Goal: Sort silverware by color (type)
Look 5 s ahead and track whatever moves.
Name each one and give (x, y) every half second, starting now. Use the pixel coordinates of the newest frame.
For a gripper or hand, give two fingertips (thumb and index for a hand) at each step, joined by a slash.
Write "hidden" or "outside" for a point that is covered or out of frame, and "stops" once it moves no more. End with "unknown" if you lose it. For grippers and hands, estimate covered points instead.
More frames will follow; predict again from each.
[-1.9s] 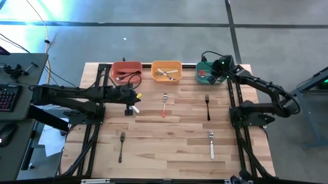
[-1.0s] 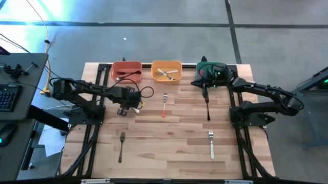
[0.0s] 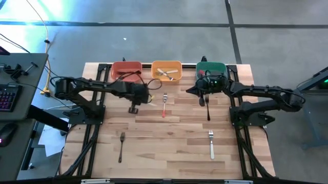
white-handled fork: (145, 102) (158, 84) (164, 76) (165, 75) stops
black fork: (208, 107) (208, 107) (208, 107) (208, 107) (208, 107) (208, 107) (208, 107) (208, 107) (208, 107) (207, 108) (200, 107)
hand on the left: outside outside outside outside (143, 180)/(146, 170) (148, 183)/(153, 174) (154, 183)/(158, 177) outside outside outside outside
robot's left gripper: (141, 102)/(141, 102) (159, 78)/(159, 78) (165, 70)/(165, 70) (164, 71)/(164, 71) (164, 70)/(164, 70) (171, 70)/(171, 70) (176, 73)/(176, 73) (162, 86)/(162, 86) (149, 93)/(149, 93) stops
robot's right gripper: (186, 91)/(186, 91) (186, 93)/(186, 93) (186, 93)/(186, 93) (186, 93)/(186, 93) (186, 93)/(186, 93) (185, 90)/(185, 90) (182, 90)/(182, 90) (186, 94)/(187, 91) (203, 105)/(207, 102) (204, 107)/(208, 105) (199, 107)/(200, 107)

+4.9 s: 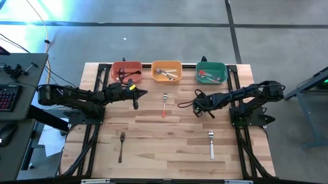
black fork: (206, 109) (175, 100) (172, 100) (170, 100) (170, 100) (169, 100) (155, 91) (141, 81) (129, 74) stops
robot's left gripper: (148, 92)/(148, 92) (149, 96)/(149, 96) (158, 96)/(158, 99) (170, 97)/(170, 104) (173, 97)/(173, 102) (173, 98)/(173, 98) (146, 76)/(146, 76) (130, 67)/(130, 67) (127, 72)/(128, 72) (125, 67)/(126, 68) (138, 76)/(138, 76)
robot's right gripper: (202, 107)/(202, 107) (181, 104)/(181, 104) (170, 97)/(170, 97) (170, 100)/(170, 100) (170, 100)/(170, 100) (170, 98)/(170, 96) (170, 96)/(171, 92) (170, 94)/(170, 94) stops

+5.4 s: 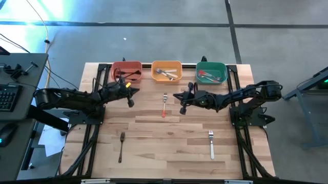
white-handled fork: (212, 145) (212, 145) (212, 145) (212, 145) (210, 145) (193, 129) (180, 97) (171, 78) stops
robot's left gripper: (140, 89)/(140, 89) (138, 96)/(138, 96) (138, 96)/(138, 96) (138, 96)/(138, 96) (138, 96)/(138, 96) (138, 96)/(138, 96) (138, 95)/(138, 96) stops
robot's right gripper: (173, 96)/(173, 96) (187, 115)/(188, 113) (206, 136)/(208, 134) (208, 139)/(213, 136) (205, 139)/(207, 138) (191, 123)/(191, 123) (172, 86)/(172, 86) (166, 72)/(166, 72) (166, 74)/(166, 74) (168, 75)/(170, 71) (169, 95)/(170, 92)

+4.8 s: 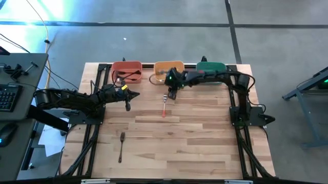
red-handled fork: (165, 105) (165, 105) (165, 105) (165, 104) hidden hidden hidden hidden (211, 75) stops
robot's left gripper: (140, 94)/(140, 94) (140, 93)/(140, 93) (137, 91)/(137, 91) (135, 89)/(135, 89) (135, 89)/(135, 89) (135, 89)/(135, 89) (135, 89)/(135, 89) (135, 89)/(135, 89) (135, 90)/(135, 90) (138, 95)/(138, 95) (130, 116)/(130, 116)
robot's right gripper: (168, 89)/(169, 86) (165, 99)/(167, 96) (163, 100)/(166, 97) (164, 100)/(167, 97) (167, 99)/(167, 99) (192, 80)/(192, 80) (208, 69)/(208, 69) (210, 69)/(210, 69) (207, 69)/(208, 66) (187, 73)/(187, 72) (180, 82)/(180, 82)

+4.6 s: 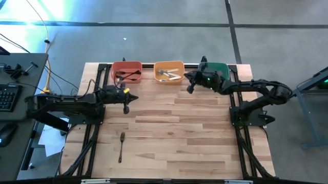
black fork: (121, 147) (121, 147) (121, 147) (120, 144) (119, 142) hidden hidden hidden hidden hidden (125, 76)
robot's left gripper: (138, 97)/(138, 97) (127, 121)/(127, 121) (119, 139)/(121, 141) (119, 142)/(122, 146) (119, 137)/(121, 140) (124, 129)/(124, 129) (125, 102)/(125, 102) (124, 74)/(124, 74) (127, 72)/(127, 72) (128, 73)/(128, 74) (139, 80)/(139, 80)
robot's right gripper: (184, 74)/(184, 74) (179, 83)/(179, 83) stops

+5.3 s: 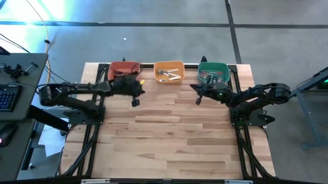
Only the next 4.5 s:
hand on the left: outside outside outside outside outside outside outside outside (13, 156)/(2, 148) (16, 145)/(10, 131)
robot's left gripper: (145, 91)/(145, 91) (138, 96)/(138, 96) (134, 95)/(134, 95) (129, 94)/(129, 94) stops
robot's right gripper: (189, 85)/(189, 85) (195, 87)/(195, 87) (196, 88)/(196, 88) (199, 87)/(199, 87) (205, 85)/(205, 85) (212, 83)/(212, 83) stops

